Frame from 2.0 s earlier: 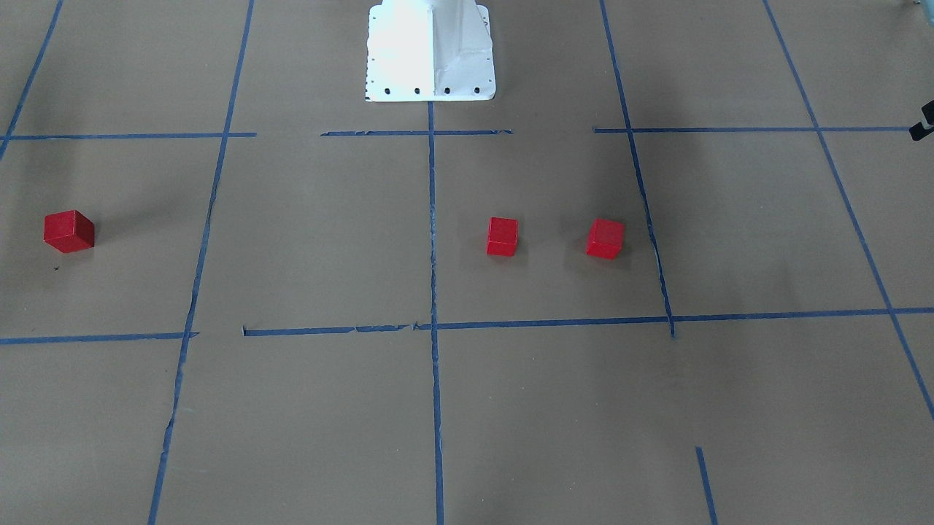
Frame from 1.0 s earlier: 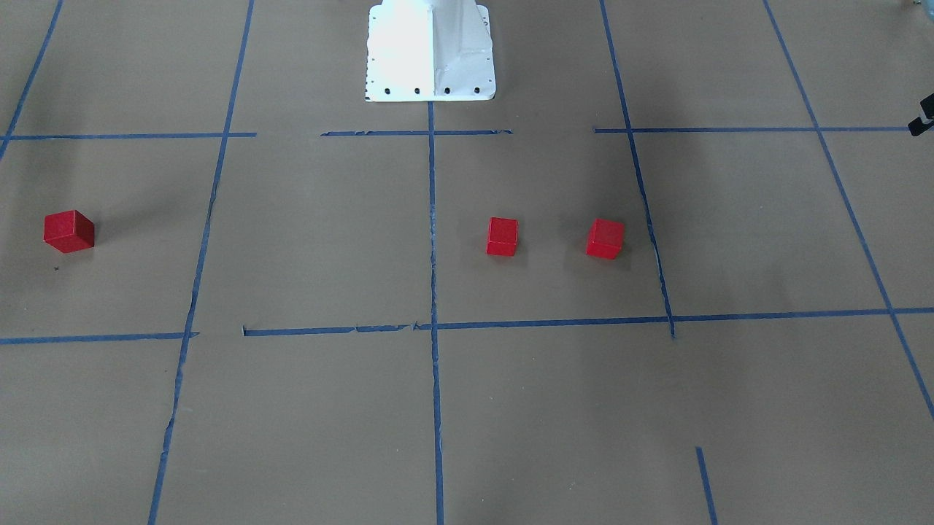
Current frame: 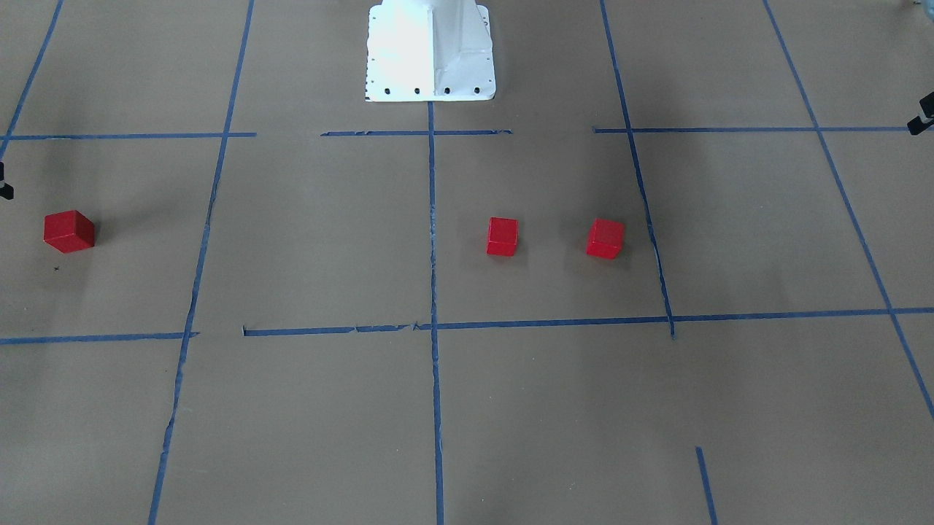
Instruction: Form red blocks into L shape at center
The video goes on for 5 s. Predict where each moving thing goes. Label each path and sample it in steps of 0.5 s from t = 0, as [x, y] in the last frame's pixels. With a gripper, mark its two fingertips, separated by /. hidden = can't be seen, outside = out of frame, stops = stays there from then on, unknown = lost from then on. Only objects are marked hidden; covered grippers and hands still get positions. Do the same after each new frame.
red block: [69, 230] [69, 230] [69, 230] [68, 232] [67, 235] [214, 225] [343, 204] [395, 201] [413, 210] [430, 219] [434, 220]
robot's right gripper: [10, 197]/outside [65, 206]/[9, 220] [81, 208]/[27, 223] [90, 219]/[39, 233] [88, 228]/[56, 236] [222, 224]/[193, 231] [369, 196]/[340, 200] [434, 203]/[405, 205] [444, 210]/[415, 212] [447, 216]/[418, 217] [451, 218]/[422, 219]

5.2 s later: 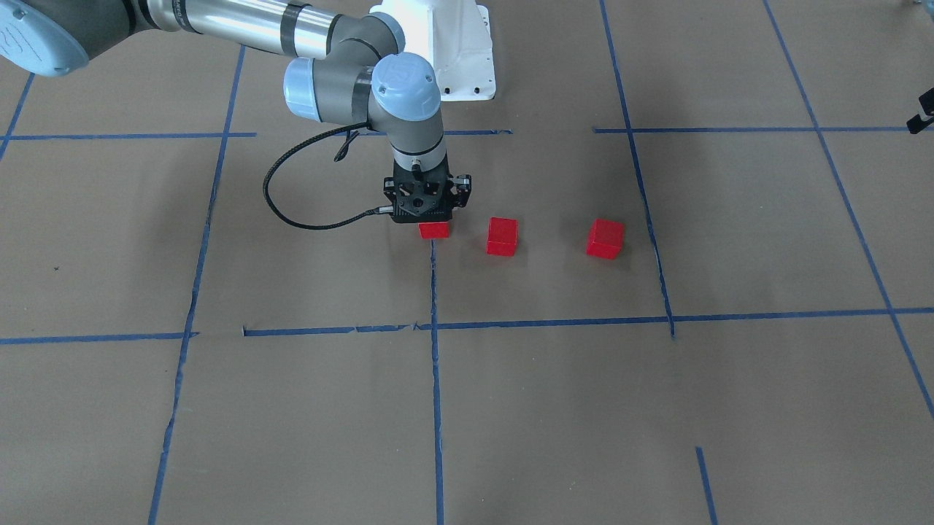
red block: [502, 236] [502, 236] [502, 236] [502, 236] [502, 236] [502, 236] [502, 236] [501, 237] [501, 238] [495, 239] [484, 242]
robot's left gripper: outside/[910, 127] [921, 150]/[868, 144] [760, 185]/[710, 165] [614, 177]/[565, 159] [552, 198]/[502, 188] [543, 224]/[494, 218] [536, 239]/[486, 236] [529, 246]/[480, 244] [527, 246]/[479, 244] [514, 247]/[481, 246] [491, 266]/[460, 266]
robot's right gripper: [452, 218]/[423, 219] [460, 212]/[410, 215] [397, 199]/[344, 203] [332, 194]/[279, 196] [311, 195]/[258, 195] [309, 194]/[256, 194] stops

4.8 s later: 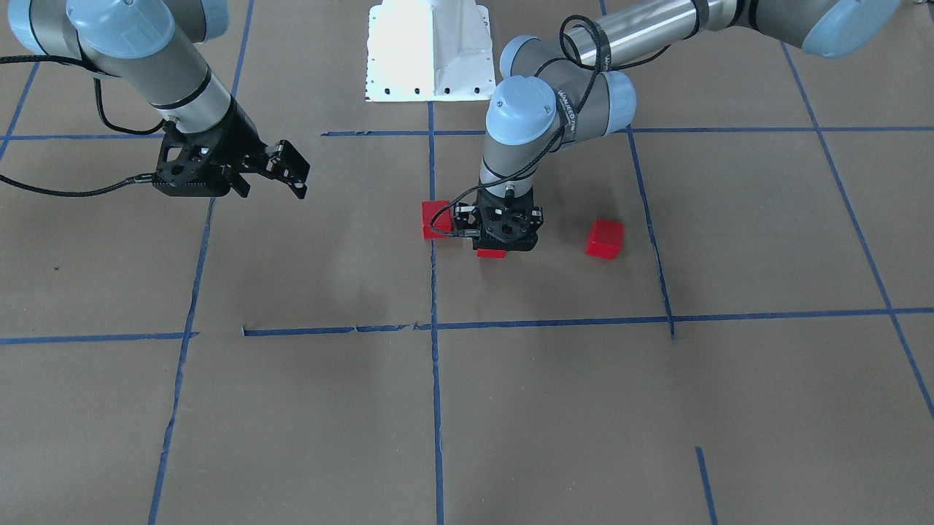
red block: [492, 239] [467, 247] [442, 255] [440, 251] [439, 247] stops
robot's left gripper: [498, 258]/[468, 256] [474, 271]/[443, 273] [458, 264]/[428, 267] [454, 258]/[425, 260] [454, 257]/[425, 259] [454, 256]/[425, 259] [451, 252]/[422, 254] [454, 250]/[418, 253] [461, 243]/[410, 245] [552, 245]/[499, 239] [630, 240]/[578, 232]
robot's right gripper: [303, 196]/[251, 195] [295, 193]/[243, 192] [282, 188]/[230, 186] [280, 188]/[229, 186] [279, 189]/[228, 186] [279, 189]/[228, 186] [279, 189]/[228, 186] [279, 188]/[228, 186] [279, 188]/[227, 186] [274, 186]/[222, 184] [272, 185]/[221, 182]

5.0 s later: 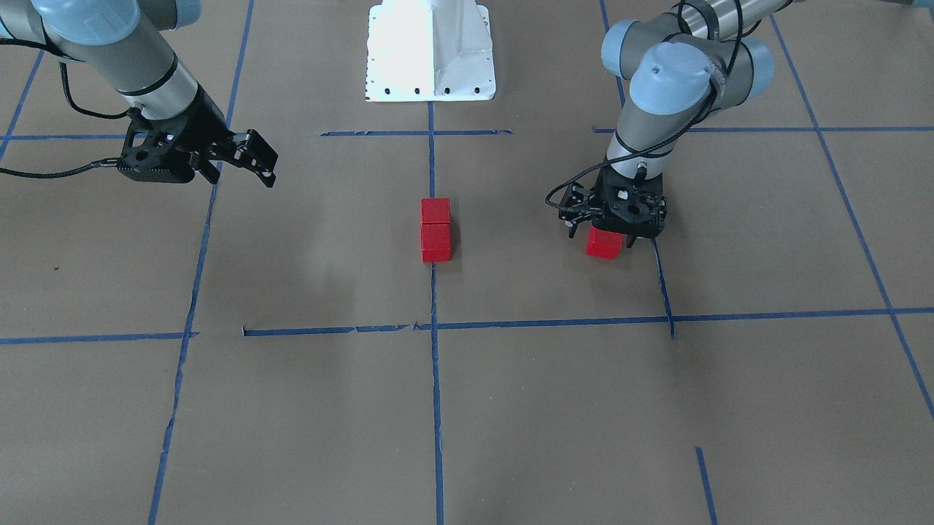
red block: [606, 239] [606, 239] [605, 240] [604, 241] [598, 243] [592, 246] [568, 244] [536, 240] [504, 236] [489, 237] [483, 239]
robot's left gripper: [630, 240]/[578, 232] [624, 231]/[575, 227] [627, 235]/[578, 232] [628, 239]/[579, 235] [623, 243]/[580, 240] [612, 248]/[583, 247] [590, 248]/[561, 253] [540, 231]/[519, 247] [505, 224]/[496, 247] [501, 228]/[496, 253] [488, 230]/[486, 255]

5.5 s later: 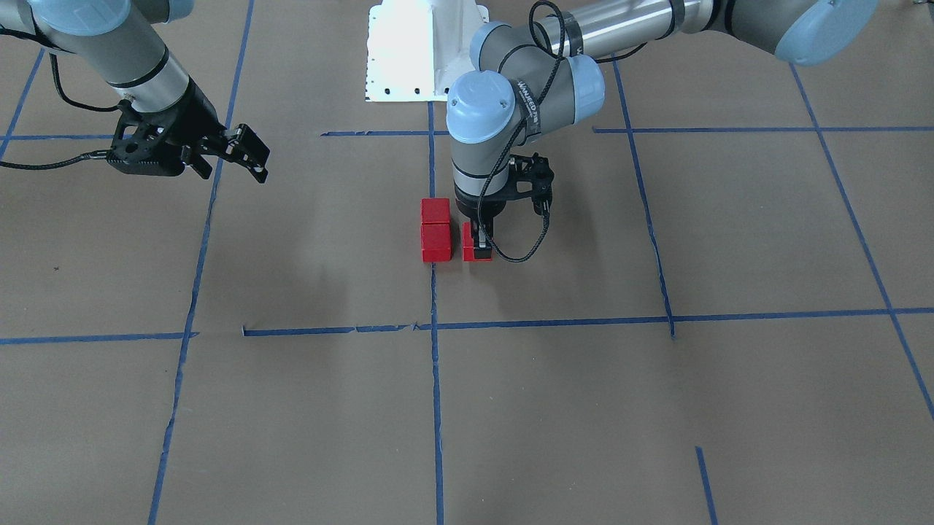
robot's left gripper: [480, 232]/[482, 258] [475, 232]/[477, 258] [472, 231]/[474, 256] [467, 227]/[469, 253] [467, 228]/[469, 253] [468, 229]/[469, 256] [466, 222]/[468, 264] [467, 196]/[457, 239] [530, 166]/[498, 196] [671, 165]/[624, 178] [791, 165]/[739, 164]
robot's right gripper: [264, 181]/[212, 177] [261, 183]/[210, 179] [261, 183]/[210, 179] [261, 182]/[210, 178] [261, 181]/[210, 178] [262, 181]/[210, 178] [262, 181]/[211, 177] [260, 178]/[208, 175] [218, 193]/[166, 187] [106, 205]/[46, 200] outside

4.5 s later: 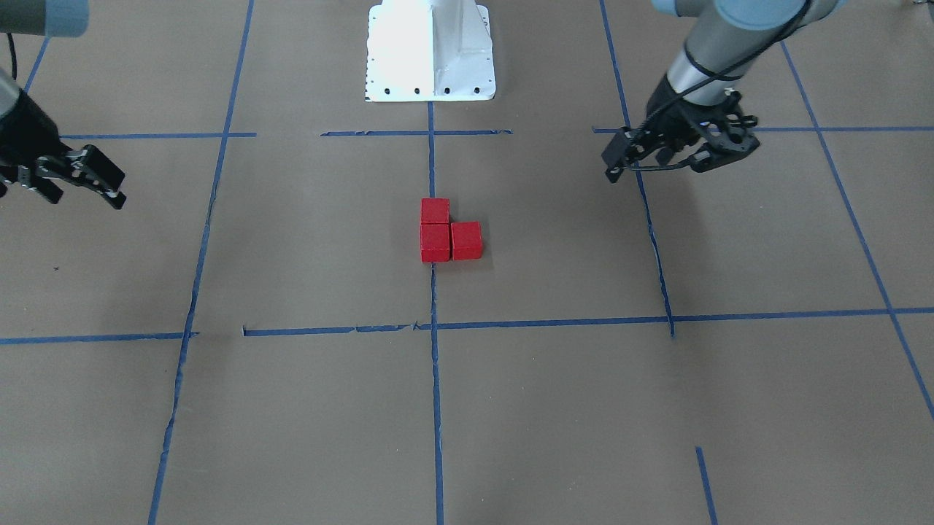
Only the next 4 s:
robot's left gripper: [671, 165]/[624, 178] [791, 165]/[739, 164] [894, 161]/[836, 153] outside outside outside outside stops
robot's right gripper: [106, 205]/[46, 200] outside outside outside outside outside outside outside outside

